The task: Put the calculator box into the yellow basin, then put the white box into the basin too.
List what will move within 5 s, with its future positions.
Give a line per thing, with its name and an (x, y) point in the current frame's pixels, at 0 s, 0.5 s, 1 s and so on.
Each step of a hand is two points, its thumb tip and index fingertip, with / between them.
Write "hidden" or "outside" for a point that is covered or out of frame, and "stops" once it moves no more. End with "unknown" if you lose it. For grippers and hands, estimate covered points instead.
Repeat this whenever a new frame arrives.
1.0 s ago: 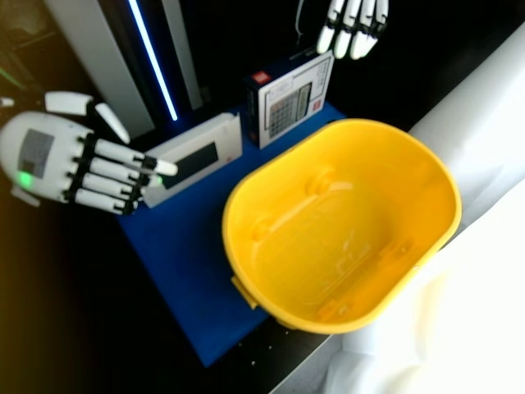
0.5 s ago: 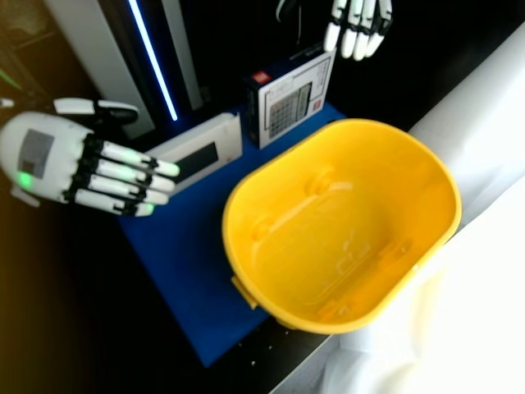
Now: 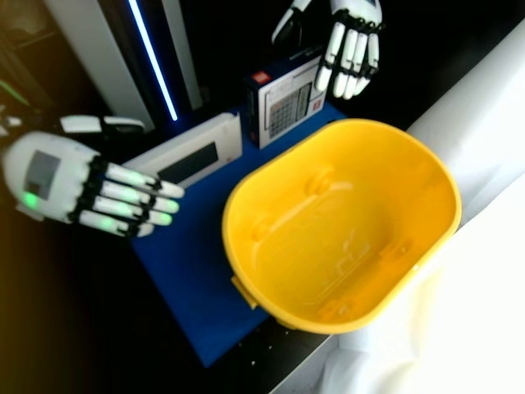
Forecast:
calculator box: (290, 97) (289, 96) (292, 94) (298, 72) (306, 40) (320, 20) (347, 33) (360, 102) (352, 175) (350, 255) (347, 254)
white box with dark rectangle: (186, 160) (186, 160) (185, 159) (187, 152) (190, 146) (191, 152) (194, 153) (197, 155) (198, 154) (198, 145) (192, 114)
left robot hand: (143, 127)/(183, 193) (145, 150)/(189, 193) (145, 163)/(185, 189) (146, 161)/(183, 180) (150, 155)/(185, 174) (153, 160)/(187, 179) (157, 160)/(191, 179) (160, 161)/(194, 179) (161, 160)/(196, 179) (158, 153)/(195, 171) (144, 127)/(187, 142)
right robot hand: (274, 42)/(319, 90) (275, 55)/(313, 107) (286, 64)/(311, 106) (297, 42)/(316, 78) (302, 10)/(322, 47) outside outside (364, 57)/(406, 100) (350, 112)/(417, 171) (337, 102)/(479, 137) (361, 108)/(484, 153)

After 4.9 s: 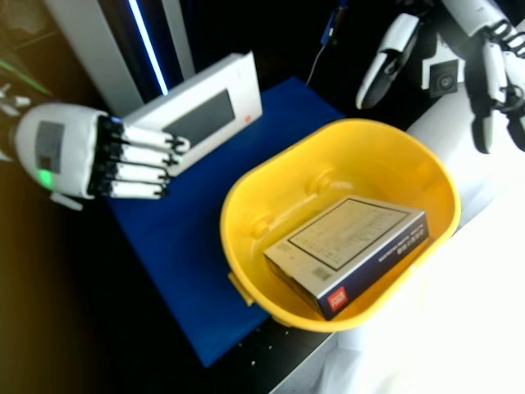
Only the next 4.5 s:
white box with dark rectangle: (194, 117) (188, 102) (181, 89) (173, 78) (203, 98) (232, 118) (263, 139) (303, 155) (330, 158) (371, 199)
left robot hand: (146, 130)/(188, 145) (138, 115)/(184, 129) (127, 102)/(177, 116) (111, 92)/(163, 106) (134, 115)/(190, 135) (157, 137)/(217, 163) (184, 158)/(246, 189) (230, 172)/(289, 202) (264, 156)/(326, 179) (312, 179)/(369, 215)
right robot hand: (361, 108)/(484, 153) outside outside outside outside outside (517, 37)/(523, 67) (515, 43)/(523, 74) (499, 46)/(523, 78) (494, 40)/(523, 74)

